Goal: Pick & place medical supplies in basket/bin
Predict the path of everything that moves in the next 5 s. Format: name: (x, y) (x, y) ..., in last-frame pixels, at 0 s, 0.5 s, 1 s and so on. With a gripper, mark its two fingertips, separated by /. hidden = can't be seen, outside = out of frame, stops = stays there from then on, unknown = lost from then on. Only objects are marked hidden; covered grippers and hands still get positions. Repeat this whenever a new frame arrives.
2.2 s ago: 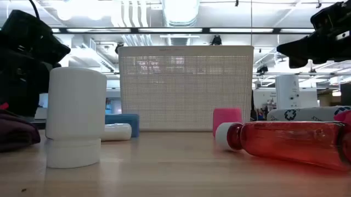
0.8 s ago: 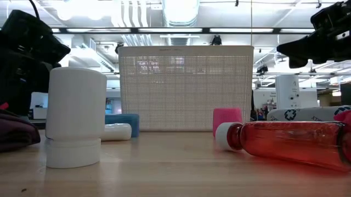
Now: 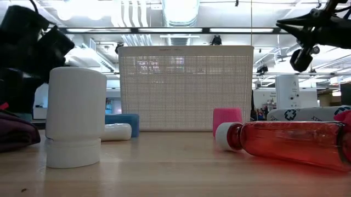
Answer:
blue plastic case: (94, 126) (94, 126) (94, 126) (94, 126) (95, 126) (97, 126) (100, 126) stops
small yellow item: hidden hidden hidden hidden hidden hidden hidden hidden (98, 1) (137, 24) hidden
robot's left gripper: (95, 86)/(86, 77) (105, 52)/(103, 29) (85, 71)/(95, 58) (55, 90)/(64, 88) (65, 104)/(76, 103) (65, 120)/(74, 122) (80, 119)/(81, 122) (72, 123)/(72, 126) (84, 66)/(87, 61) (142, 31)/(145, 23) (170, 65)/(174, 64)
robot's right gripper: (275, 25)/(275, 25) (273, 32)/(273, 33) (266, 61)/(266, 61) (260, 58)/(260, 58) (260, 61)/(267, 67) (263, 72)/(276, 80) (261, 72)/(274, 80) (261, 72)/(274, 80) (251, 52)/(261, 60) (254, 45)/(264, 53) (259, 41)/(269, 49)

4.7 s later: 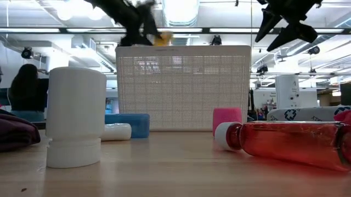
pink bandage roll: (227, 123) (227, 123) (227, 123) (227, 123) (227, 122) (222, 121) (184, 16) (191, 44) hidden hidden hidden
robot's left gripper: (160, 51)/(164, 46) (174, 62)/(180, 60) (152, 29)/(156, 25) (90, 35)/(96, 22) (76, 35)/(80, 23) (78, 25)/(80, 14) (80, 24)/(82, 13) (87, 29)/(91, 18) (83, 51)/(85, 40) (88, 58)/(93, 45) (89, 57)/(94, 43)
robot's right gripper: (257, 42)/(267, 50) (260, 41)/(269, 49) (268, 44)/(272, 55) (248, 82)/(253, 87) (226, 107)/(241, 110) (219, 114)/(233, 117) (195, 14)/(195, 14) (196, 37)/(202, 40) (213, 21)/(223, 26) outside/(332, 3) outside

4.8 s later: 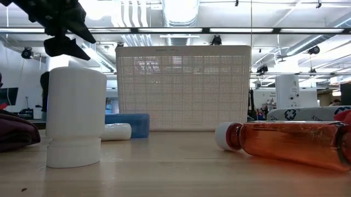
red cloth: (347, 121) (347, 121) (345, 121) (306, 50) hidden hidden hidden hidden hidden hidden hidden
white gauze roll: (104, 132) (104, 132) (104, 132) (104, 132) (104, 132) (104, 132) (104, 132) (104, 132) (106, 132) (109, 132) (112, 132)
robot's left gripper: (88, 57)/(94, 43) (89, 57)/(94, 43) (88, 58)/(93, 43) (88, 58)/(93, 43) (97, 51)/(100, 37) (93, 49)/(96, 30) (82, 51)/(72, 27) (79, 97)/(59, 86) (94, 122)/(79, 117) (104, 121)/(96, 121) (105, 124)/(97, 125)
robot's right gripper: outside outside outside outside (221, 3)/(226, 8) (193, 25)/(202, 34) outside/(222, 9) outside/(257, 2) (300, 3)/(308, 14) (310, 5)/(320, 17) (305, 4)/(318, 16)

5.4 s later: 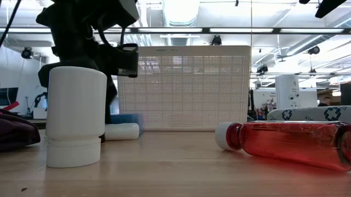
white gauze roll: (111, 132) (112, 132) (184, 11) (178, 30) hidden hidden hidden hidden hidden hidden hidden
red bottle with white cap: (288, 143) (288, 143) (288, 143) (288, 143) (288, 143) (285, 142) (275, 140) (265, 138) (259, 136) stops
robot's left gripper: (108, 139)/(102, 144) (108, 139)/(106, 141) (181, 20)/(181, 19) (177, 22)/(179, 21) (167, 35)/(174, 31) (130, 25)/(133, 16) (90, 28)/(90, 13) (86, 16)/outside (87, 19)/outside (84, 15)/outside (89, 23)/(89, 5)
robot's right gripper: (304, 4)/(319, 16) (301, 3)/(315, 15) outside/(291, 0) outside outside/(283, 5) outside/(312, 52) (307, 119)/(326, 114) (260, 73)/(293, 85) (281, 74)/(256, 82) (276, 106)/(243, 107) (303, 156)/(258, 145)

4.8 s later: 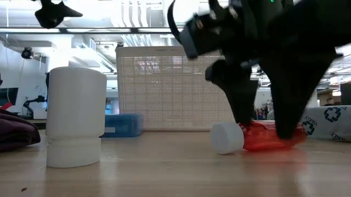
red bottle with white cap: (259, 136) (261, 137) (224, 42) (206, 30) hidden hidden hidden hidden hidden hidden hidden
robot's left gripper: (86, 20)/(85, 0) (92, 27)/(93, 9) (84, 2)/outside (81, 12)/outside (91, 26)/(93, 9) (66, 39)/(47, 12) (62, 63)/(32, 51) (91, 65)/(69, 47) (103, 70)/(87, 40) (80, 78)/(58, 45) (98, 108)/(86, 90)
robot's right gripper: (284, 137)/(246, 131) (277, 151)/(252, 145) (207, 50)/(212, 54) (199, 32)/(207, 34) (195, 38)/(207, 40) (196, 10)/(210, 19) (242, 8)/(263, 19) (266, 10)/(280, 19) (304, 18)/(304, 24) (318, 23)/(318, 27) (317, 23)/(317, 27)

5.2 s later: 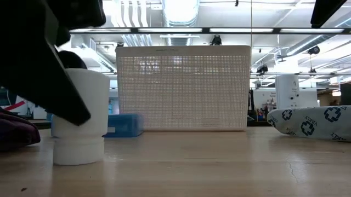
blue plastic case: (97, 125) (97, 125) (97, 125) (97, 125) (97, 125) (97, 125) (97, 125) (97, 125) (98, 125) (128, 128) (132, 128)
white plastic bottle: (81, 116) (110, 69) (139, 23) hidden hidden hidden hidden hidden hidden hidden hidden
robot's left gripper: (95, 125)/(83, 118) (130, 37)/(128, 27) (147, 7)/(150, 6) (149, 47)/(151, 42) (149, 58)/(152, 51) (111, 46)/(112, 34) (80, 99)/(83, 93) (95, 107)/(95, 107) (92, 127)/(92, 127) (97, 125)/(97, 125) (90, 135)/(90, 135)
robot's right gripper: (315, 25)/(316, 28) (293, 6)/(299, 14) (269, 4)/(282, 12) (257, 24)/(277, 28) (251, 35)/(272, 36) (253, 27)/(271, 31) (239, 51)/(254, 64) (219, 72)/(223, 76) (188, 91)/(188, 91) (177, 93)/(177, 94) (169, 123)/(169, 123)

